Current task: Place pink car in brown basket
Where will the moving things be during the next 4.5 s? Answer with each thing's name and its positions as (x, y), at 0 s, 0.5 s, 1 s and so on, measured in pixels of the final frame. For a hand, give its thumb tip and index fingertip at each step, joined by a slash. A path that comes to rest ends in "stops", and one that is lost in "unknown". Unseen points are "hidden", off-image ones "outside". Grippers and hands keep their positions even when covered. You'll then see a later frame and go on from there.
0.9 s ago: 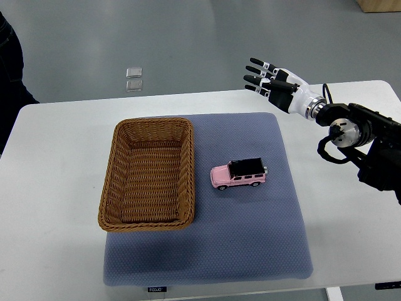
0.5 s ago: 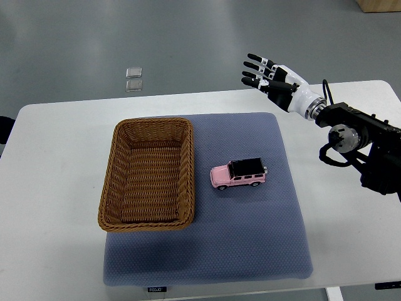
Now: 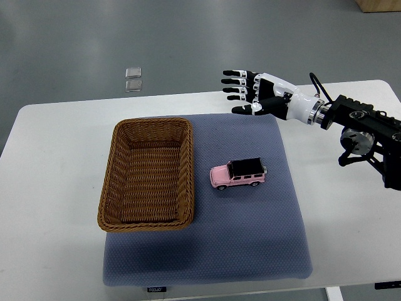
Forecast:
pink toy car: (239, 174) (239, 174) (239, 174) (239, 174) (239, 173) (241, 156) (200, 154) (159, 153) (152, 153) (152, 153)
white and black robot hand: (232, 110)/(227, 98) (254, 170)/(218, 142) (251, 178)/(219, 147) (252, 182)/(224, 157) (255, 177)/(229, 160) (257, 159)/(230, 142) (222, 155)/(192, 130) (186, 151)/(154, 118) (190, 116)/(190, 93) (233, 88)/(230, 90)

